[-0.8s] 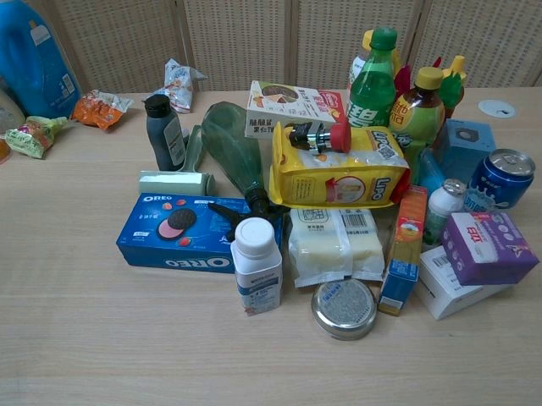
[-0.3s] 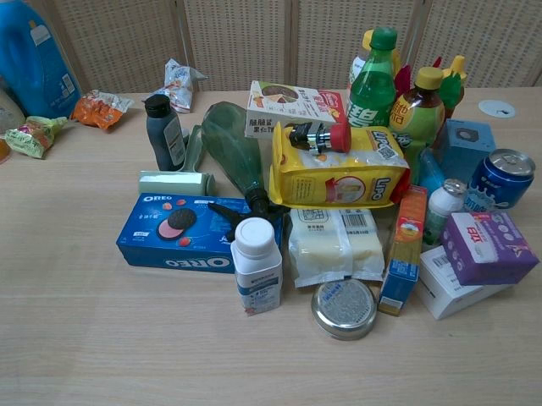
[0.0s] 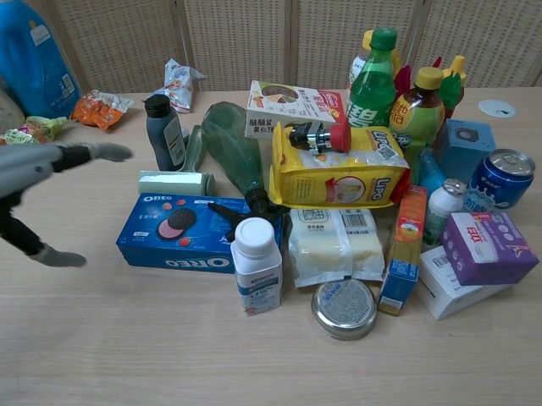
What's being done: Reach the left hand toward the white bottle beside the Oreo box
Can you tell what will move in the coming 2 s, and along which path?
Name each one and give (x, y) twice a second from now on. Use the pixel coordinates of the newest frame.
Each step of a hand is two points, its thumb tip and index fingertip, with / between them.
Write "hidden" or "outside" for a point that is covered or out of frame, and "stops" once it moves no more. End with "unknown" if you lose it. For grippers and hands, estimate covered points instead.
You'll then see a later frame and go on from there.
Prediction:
white plastic bottle: (257, 267) (257, 267) (257, 267) (242, 266) (221, 203)
left robot hand: (84, 261)/(131, 154) (185, 309)/(242, 193) (225, 314)/(278, 199) (246, 294)/(265, 227) (244, 217)/(235, 175)

